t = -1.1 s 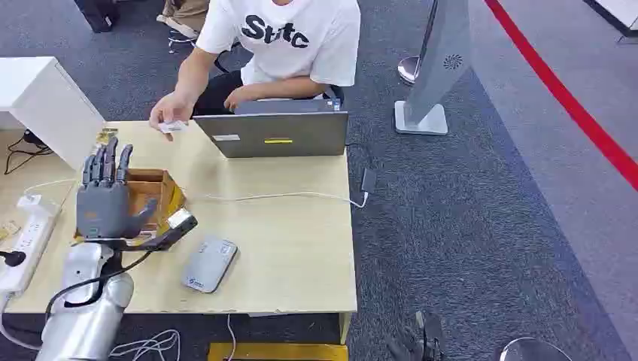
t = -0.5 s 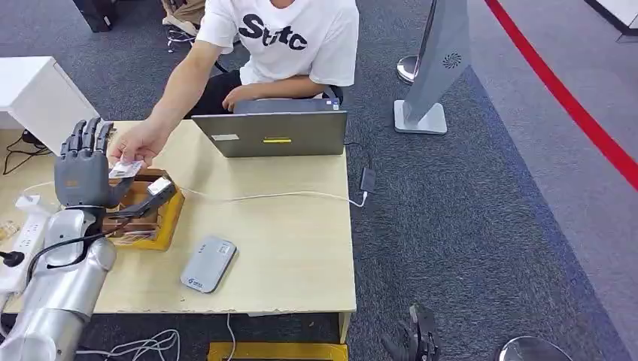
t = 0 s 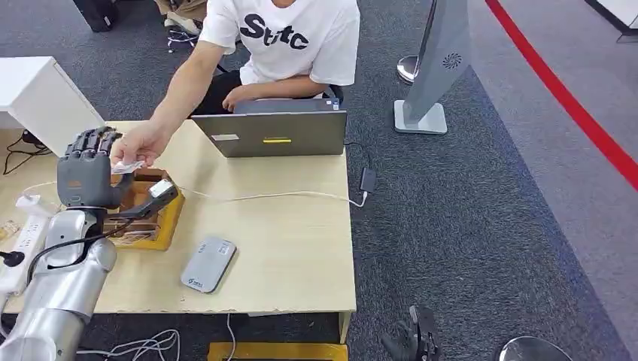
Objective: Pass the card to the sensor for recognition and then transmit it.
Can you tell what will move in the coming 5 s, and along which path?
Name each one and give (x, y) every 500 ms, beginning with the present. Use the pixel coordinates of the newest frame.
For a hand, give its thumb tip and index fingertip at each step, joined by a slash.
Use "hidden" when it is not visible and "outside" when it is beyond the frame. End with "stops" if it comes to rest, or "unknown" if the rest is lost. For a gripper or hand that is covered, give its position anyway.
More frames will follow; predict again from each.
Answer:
white card: (127, 168) (120, 165) (165, 208) (229, 271) (230, 260) (209, 206) (171, 151) (146, 149) (187, 146) (193, 146) (193, 146)
yellow patterned card: hidden hidden (104, 137) (105, 140) (107, 140) hidden hidden hidden hidden (162, 132) (106, 135)
left robot hand: (130, 174)/(120, 135) (125, 164)/(121, 146) (168, 209)/(167, 201) (231, 277)/(229, 269) (233, 263)/(229, 256) (211, 210)/(206, 203) (171, 154)/(166, 148) (149, 153)/(143, 144) (174, 204)/(155, 159) (199, 253)/(191, 205) (181, 261)/(181, 213)
right robot hand: (383, 336)/(413, 307) (383, 336)/(413, 307) (387, 340)/(417, 312) (391, 346)/(422, 318) (390, 345)/(420, 318) (388, 342)/(417, 315) (384, 338)/(412, 310) (382, 338)/(410, 309) (384, 341)/(414, 313) (389, 343)/(420, 317) (389, 343)/(421, 316)
human hand on the left: (128, 162)/(114, 163) (122, 138)/(109, 140) (117, 131)/(101, 133) (115, 138)/(96, 139) (85, 160)/(65, 165) (66, 177)/(46, 185) (143, 135)/(124, 143) (149, 141)/(137, 138) (181, 142)/(166, 145) (168, 128)/(159, 130) (126, 131)/(107, 134)

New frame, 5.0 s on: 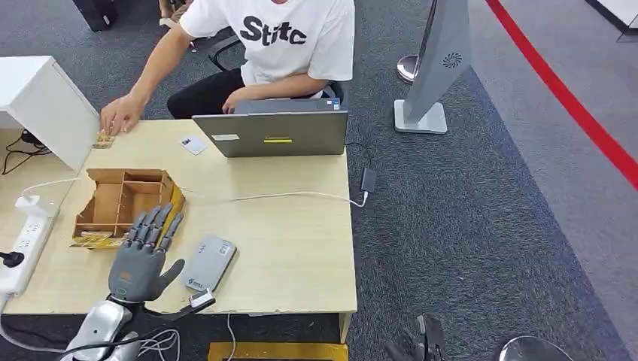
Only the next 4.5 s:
yellow patterned card: (130, 237) (130, 237) (130, 237) (129, 236) (128, 233) (127, 230) (107, 190) (88, 151) (83, 129) (102, 140)
left robot hand: (181, 261)/(181, 213) (144, 262)/(139, 212) (128, 262)/(119, 212) (124, 257)/(115, 215) (122, 245)/(116, 221) (120, 233)/(118, 226) (96, 196)/(94, 189) (76, 165)/(73, 154) (76, 161)/(60, 128) (91, 179)/(55, 123)
human hand on the left: (126, 131)/(107, 134) (108, 139)/(92, 143) (122, 123)/(109, 131) (149, 99)/(139, 103) (177, 93)/(168, 95) (205, 88)/(198, 88) (139, 127)/(135, 138) (83, 151)/(79, 167) (79, 124)/(67, 126) (114, 133)/(97, 140)
human hand on the right: (227, 102)/(225, 111) (226, 101)/(224, 110) (235, 99)/(233, 108) (253, 93)/(251, 101) (263, 85)/(265, 93) (274, 77)/(279, 85) (281, 65)/(285, 75) (278, 58)/(281, 71) (247, 70)/(244, 89) (245, 79)/(235, 96)

